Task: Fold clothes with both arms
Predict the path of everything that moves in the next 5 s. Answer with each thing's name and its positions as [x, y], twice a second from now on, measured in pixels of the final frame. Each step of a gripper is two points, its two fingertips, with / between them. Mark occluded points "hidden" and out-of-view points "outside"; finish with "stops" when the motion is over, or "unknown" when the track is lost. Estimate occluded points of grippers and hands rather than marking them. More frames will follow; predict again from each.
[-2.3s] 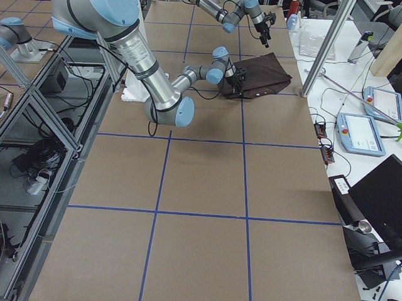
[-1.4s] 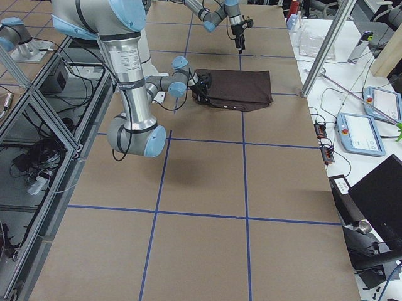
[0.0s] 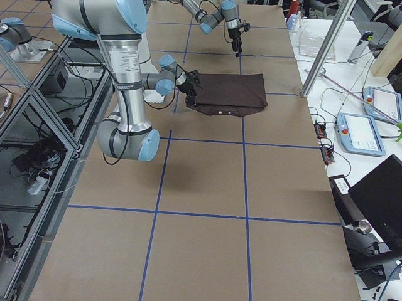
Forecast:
robot's right gripper: [195, 96]/[197, 106] [187, 97]/[189, 103] [184, 99]/[186, 103] [185, 99]/[187, 102] [187, 98]/[188, 100] [187, 96]/[188, 98] [188, 96]/[188, 96] [188, 96]/[188, 96] [189, 101]/[189, 101] [186, 109]/[186, 110] [185, 103]/[185, 108]

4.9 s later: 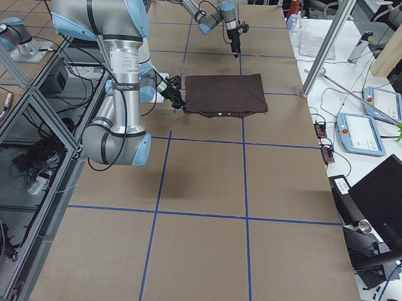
robot's left gripper: [239, 55]/[236, 59] [233, 59]/[232, 63] [209, 66]/[210, 70] [191, 72]/[193, 77] [187, 76]/[189, 79] [187, 77]/[189, 79] stops
robot's right gripper: [185, 105]/[185, 109] [187, 89]/[187, 101] [191, 86]/[190, 100] stops

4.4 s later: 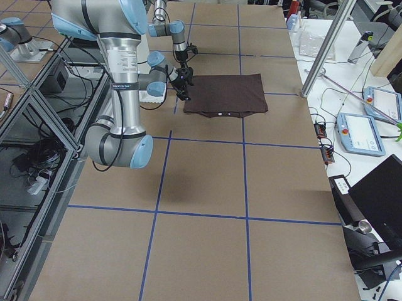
robot's right gripper: [192, 86]/[190, 100] [193, 87]/[190, 100] [193, 89]/[189, 101] [190, 97]/[184, 107] [189, 99]/[185, 108] [192, 100]/[188, 109] [192, 101]/[188, 110] [192, 102]/[189, 111] [193, 103]/[189, 111] [192, 107]/[192, 107] [193, 105]/[193, 106]

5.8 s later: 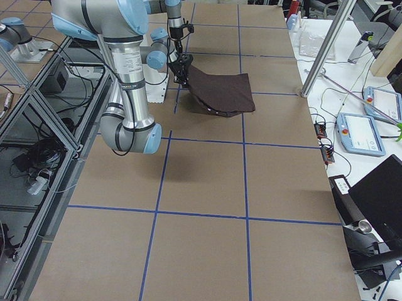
dark brown T-shirt: [219, 92] [214, 91] [208, 90] [210, 89] [212, 91] [214, 94] [216, 95] stops
robot's left gripper: [181, 62]/[181, 62] [176, 48]/[176, 48] [184, 50]/[184, 50] [206, 54]/[206, 54] [219, 67]/[219, 67] [222, 72]/[222, 72] [225, 70]/[225, 71] [227, 64]/[227, 69] stops
robot's right gripper: [188, 86]/[188, 87] [179, 77]/[178, 78] [184, 79]/[184, 80] [202, 84]/[201, 85] [219, 98]/[219, 98] [224, 101]/[224, 102] [226, 101]/[226, 103] [227, 89]/[224, 98] [216, 88]/[216, 98] [222, 96]/[222, 105] [241, 109]/[241, 117]

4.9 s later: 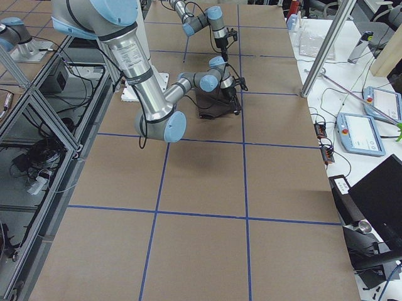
robot's left gripper: [227, 62]/[227, 68] [225, 64]/[225, 70] [213, 74]/[213, 81] [214, 80]/[214, 88] [228, 75]/[229, 84] [243, 68]/[244, 76] [240, 67]/[240, 74] [228, 71]/[229, 76] [226, 76]/[227, 78] [227, 76]/[227, 76] [232, 74]/[232, 74]
robot's right gripper: [238, 107]/[238, 115] [257, 110]/[256, 119] [258, 104]/[258, 115] stops

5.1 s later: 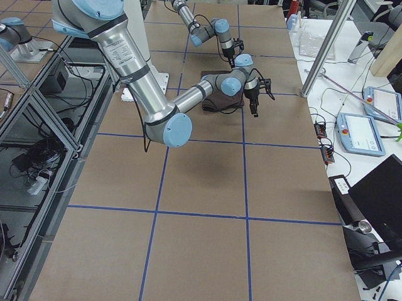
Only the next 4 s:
robot's left gripper: [233, 73]/[233, 73] [239, 68]/[239, 70] [241, 62]/[242, 68] stops
robot's right gripper: [257, 106]/[256, 117] [255, 101]/[254, 111] [247, 91]/[246, 102] [240, 91]/[240, 100] [240, 94]/[239, 100] [239, 97]/[238, 103] stops

